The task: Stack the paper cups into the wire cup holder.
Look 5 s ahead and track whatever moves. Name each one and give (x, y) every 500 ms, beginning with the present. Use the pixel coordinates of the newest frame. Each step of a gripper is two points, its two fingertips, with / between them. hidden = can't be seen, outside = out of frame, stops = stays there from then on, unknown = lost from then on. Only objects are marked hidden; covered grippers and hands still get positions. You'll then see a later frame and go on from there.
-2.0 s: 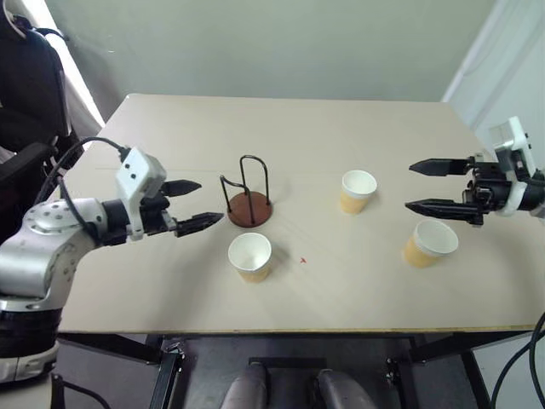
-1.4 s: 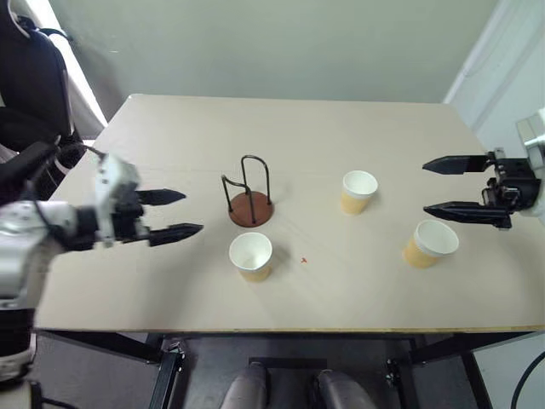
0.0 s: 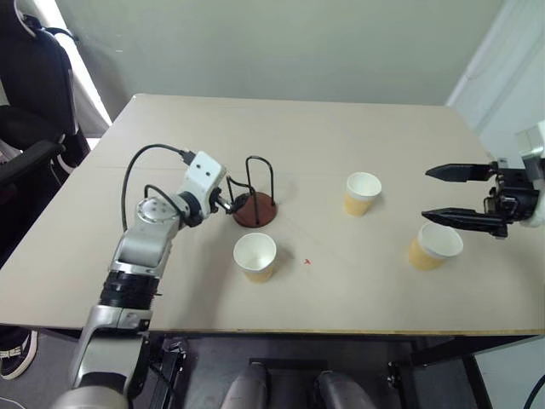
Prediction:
wire cup holder with wooden base: (253, 196) (255, 197) (270, 202) (296, 220) (321, 238) (322, 251) (324, 262) (325, 262) (324, 262) (321, 261) (319, 260)
left gripper: (220, 176)/(250, 194) (239, 176)/(250, 185) (262, 179)/(265, 183) (291, 192)/(293, 197) (319, 205)/(321, 210) (327, 220)/(328, 227) (323, 214)/(324, 254) (302, 193)/(303, 235) (269, 194)/(266, 239) (236, 208)/(230, 256) (225, 212)/(220, 260)
right gripper: (425, 173)/(421, 213) (424, 177)/(419, 217) (425, 178)/(419, 218) (426, 177)/(419, 217) (427, 176)/(420, 216) (432, 178)/(424, 219) (433, 177)/(425, 217) (433, 176)/(424, 217) (433, 192)/(427, 232) (434, 222)/(431, 262) (432, 233)/(426, 262)

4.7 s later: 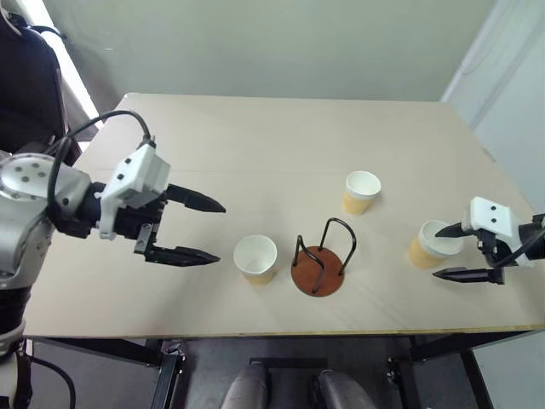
wire cup holder with wooden base: (320, 261) (318, 260) (316, 259) (315, 259) (313, 258) (313, 258) (312, 258) (310, 258) stops
tan and white paper cup: (435, 245) (424, 235) (399, 210) (343, 178) (328, 225) (313, 251) (313, 250) (312, 250) (310, 250) (307, 250) (306, 250)
tan and white paper cup: (361, 192) (359, 191) (356, 190) (355, 190) (353, 189) (353, 189) (352, 189) (350, 190) (347, 168) (332, 164) (320, 215)
tan and white paper cup: (255, 260) (254, 260) (251, 260) (249, 259) (248, 258) (248, 258) (246, 259) (244, 260) stops
left gripper: (227, 210)/(221, 259) (224, 212)/(220, 260) (221, 213)/(220, 261) (221, 214)/(221, 262) (222, 218)/(222, 265) (222, 217)/(223, 265) (220, 219)/(222, 266) (217, 221)/(221, 269) stops
right gripper: (434, 235)/(432, 273) (431, 231)/(422, 255) (416, 210)/(401, 225) (372, 178)/(353, 199) (349, 219)/(344, 241) (342, 195)/(348, 227) (353, 164)/(352, 201) (352, 187)/(351, 211) (359, 168)/(348, 183) (356, 161)/(341, 184) (335, 214)/(327, 234)

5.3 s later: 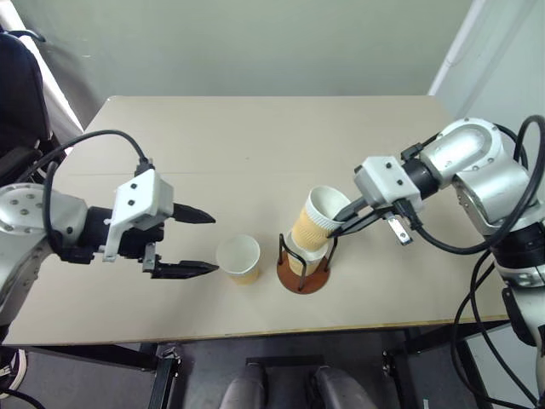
wire cup holder with wooden base: (306, 257) (306, 257) (306, 257) (310, 258) (312, 258) (316, 257) stops
tan and white paper cup: (306, 250) (306, 250) (306, 250) (310, 251) (312, 251) (317, 251) stops
tan and white paper cup: (321, 219) (306, 246) (306, 246) (311, 247) (313, 247) (318, 246) stops
tan and white paper cup: (239, 259) (239, 259) (239, 259) (244, 259) (248, 229) (270, 191) (298, 198) (327, 206) (320, 212) (328, 241) (323, 241)
left gripper: (216, 222)/(219, 268) (215, 233)/(216, 280) (237, 256)/(229, 302) (246, 266)/(240, 292) (247, 238)/(249, 245) (265, 201)/(268, 207) (293, 207)/(294, 215) (320, 213)/(320, 222) (313, 220)/(313, 228) (326, 217)/(304, 244) (284, 168)/(272, 214)
right gripper: (334, 219)/(327, 237) (318, 212)/(344, 262) (371, 204)/(385, 256) (387, 210)/(395, 268) (393, 207)/(398, 263) (400, 200)/(403, 256) (406, 199)/(404, 255) (412, 197)/(406, 253) (414, 196)/(407, 251) (412, 199)/(405, 255) (418, 206)/(413, 255)

